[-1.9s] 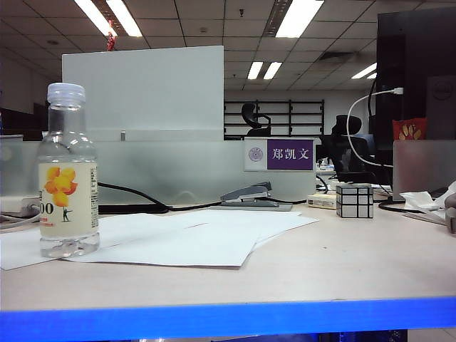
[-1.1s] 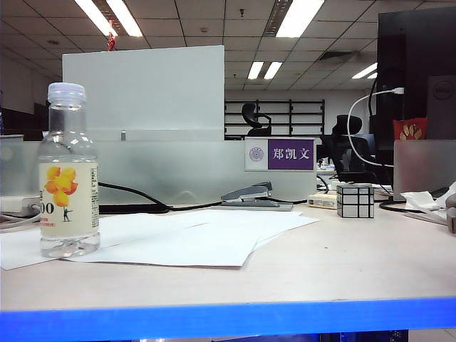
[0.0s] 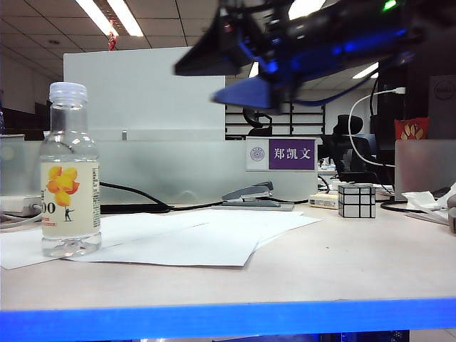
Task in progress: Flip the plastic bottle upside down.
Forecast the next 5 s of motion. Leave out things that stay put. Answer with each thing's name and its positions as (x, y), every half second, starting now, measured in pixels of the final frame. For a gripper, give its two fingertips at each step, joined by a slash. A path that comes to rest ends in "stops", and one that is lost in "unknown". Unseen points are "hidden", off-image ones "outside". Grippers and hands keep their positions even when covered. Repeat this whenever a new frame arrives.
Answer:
clear plastic bottle: (68, 175) (68, 175) (68, 175) (68, 175) (68, 175) (67, 175) (48, 176) (25, 166) hidden hidden hidden
robot's right gripper: (173, 67)/(212, 98) (74, 30)/(123, 71) (55, 73)/(109, 99) (48, 95)/(102, 112) (46, 106)/(100, 120) (46, 119)/(98, 132) (55, 111)/(78, 117) (43, 53)/(62, 68) outside outside outside

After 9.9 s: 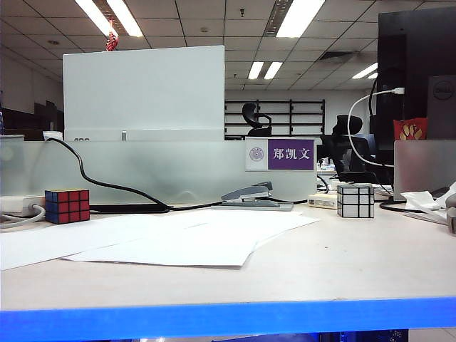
clear plastic bottle: hidden hidden hidden hidden hidden hidden hidden hidden (170, 12) (160, 0) (160, 0)

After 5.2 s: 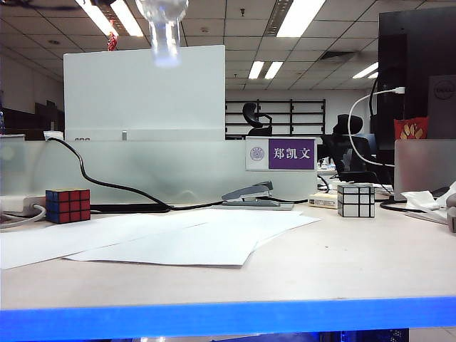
clear plastic bottle: (161, 0) (183, 38) (194, 85) (196, 131) (196, 141) (199, 150) (205, 162) stops
white paper sheet: (194, 238) (194, 238) (194, 238) (194, 238) (194, 238) (195, 238) (199, 238) (204, 239) stops
robot's left gripper: outside (181, 29)/(185, 19) (192, 78)/(196, 71) (193, 121)/(198, 117) (194, 128)/(200, 127) (196, 136)/(201, 136) (206, 147)/(212, 148) (208, 148)/(213, 149) (207, 148)/(213, 149) (203, 148)/(217, 150) (201, 152)/(218, 152)

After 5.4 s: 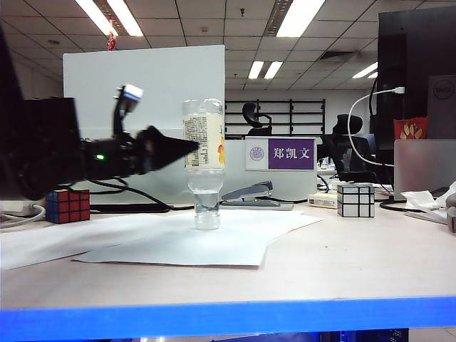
robot's left gripper: (182, 150)/(197, 146) (152, 113)/(158, 100) outside outside outside outside outside outside outside outside outside
robot's right gripper: outside outside outside outside outside outside outside outside outside outside (419, 9)/(423, 11)

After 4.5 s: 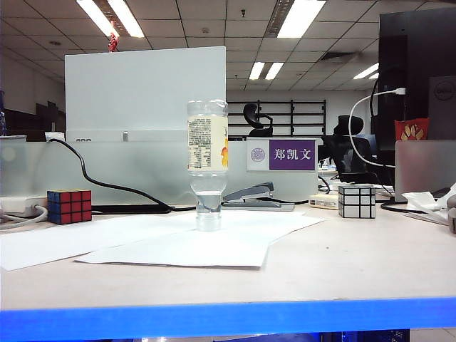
robot's right gripper: outside (419, 10)/(423, 12) (418, 24)/(422, 26) (418, 28)/(422, 31) stops

